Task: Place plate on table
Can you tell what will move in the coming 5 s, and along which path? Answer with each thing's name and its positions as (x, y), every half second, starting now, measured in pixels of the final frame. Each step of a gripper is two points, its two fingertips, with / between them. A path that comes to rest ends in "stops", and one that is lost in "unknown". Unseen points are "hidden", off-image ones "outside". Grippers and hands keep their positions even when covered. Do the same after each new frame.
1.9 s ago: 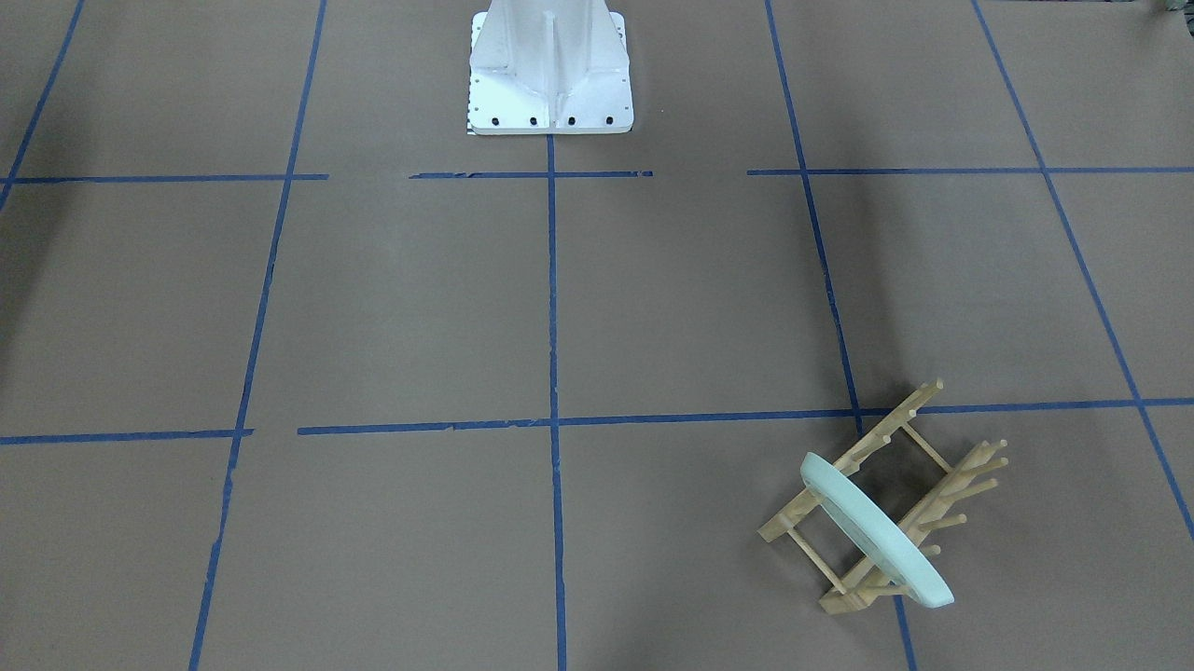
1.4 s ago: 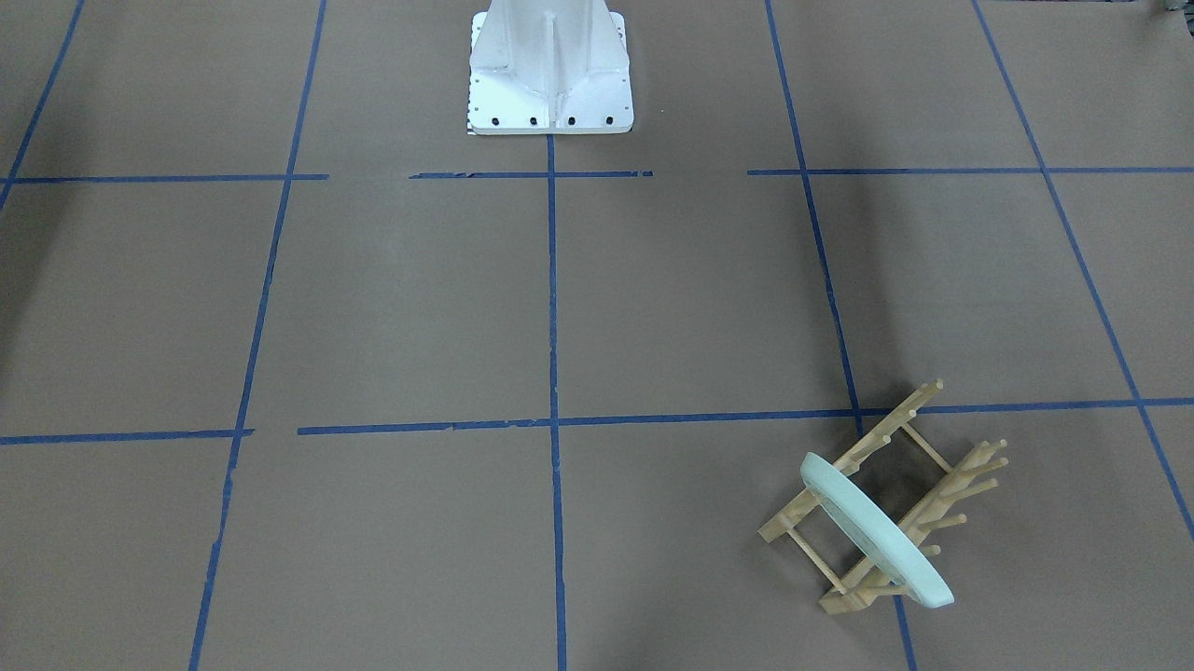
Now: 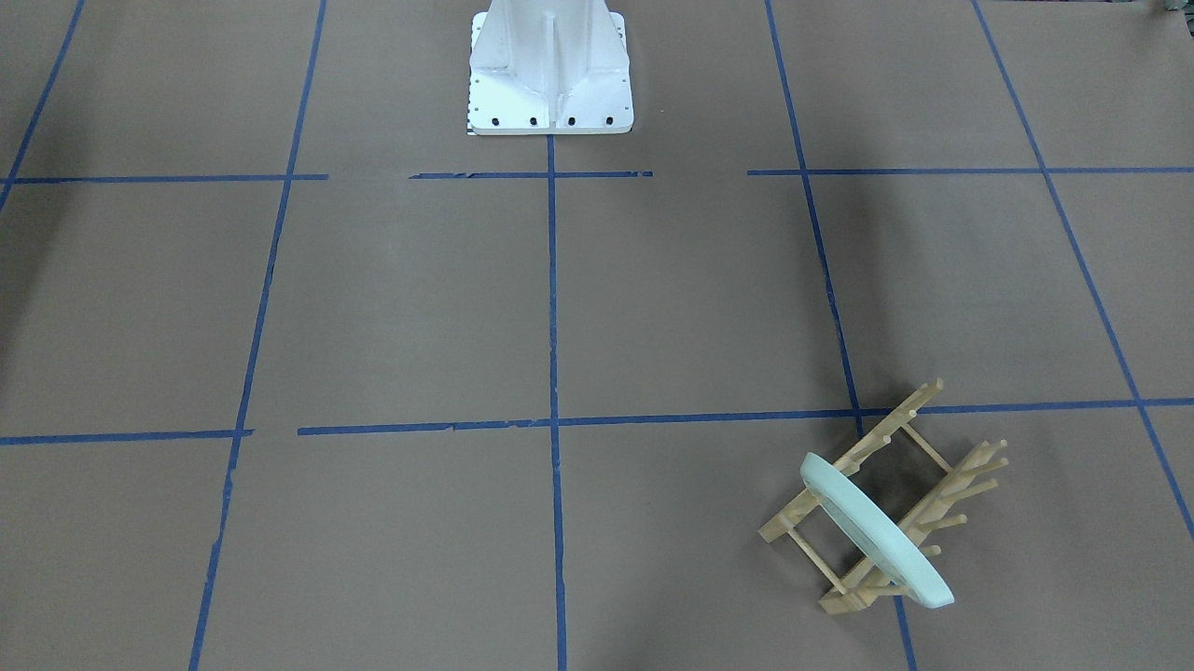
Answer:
pale green plate: (877, 529) (877, 529) (877, 529) (877, 529) (877, 529) (872, 530) (867, 531) (859, 509) (809, 440) (719, 360) (697, 302)
robot's left gripper: outside outside (1087, 414)/(1056, 429) (978, 472)/(970, 488) (919, 499)/(916, 517) (889, 526)/(883, 545) (873, 542)/(869, 548) (870, 517)/(869, 517) (809, 432)/(809, 432) (661, 367)/(659, 367) (643, 310)/(641, 311)

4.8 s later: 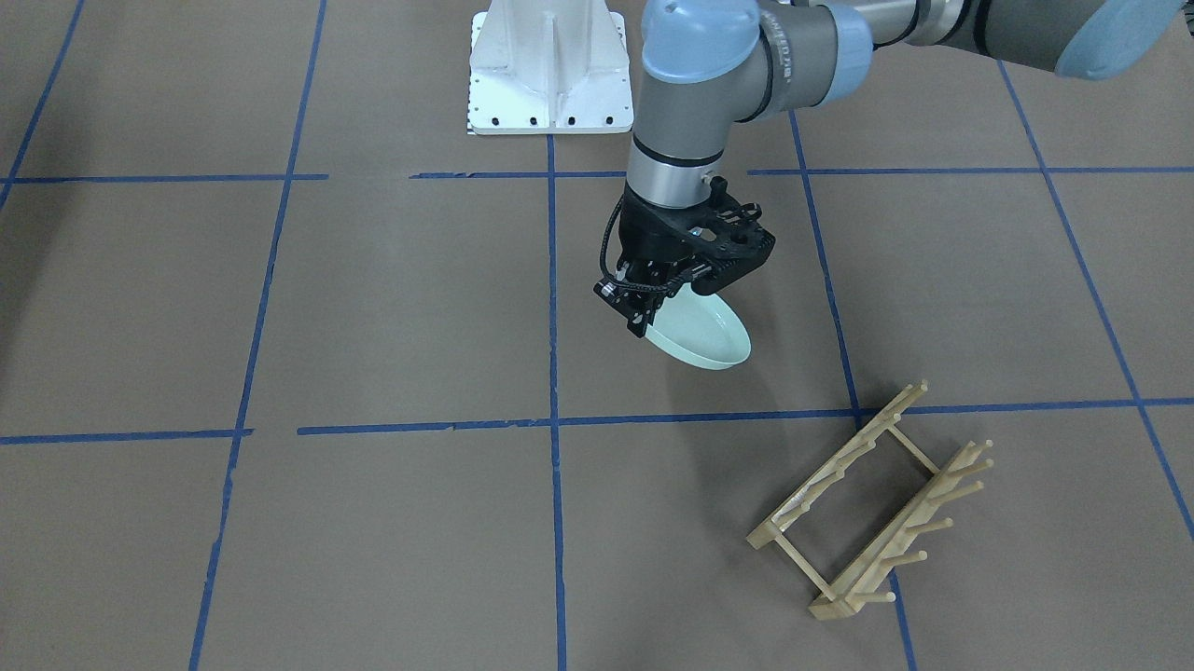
pale green plate: (692, 324) (704, 267) (706, 264) (707, 268) stops
robot's left gripper: (640, 334)/(638, 335) (652, 292)/(650, 293) (648, 301)/(647, 302) (655, 300)/(653, 301) (655, 294)/(641, 302) (689, 320)/(637, 344) (907, 366)/(839, 377) outside/(1143, 313) outside outside outside

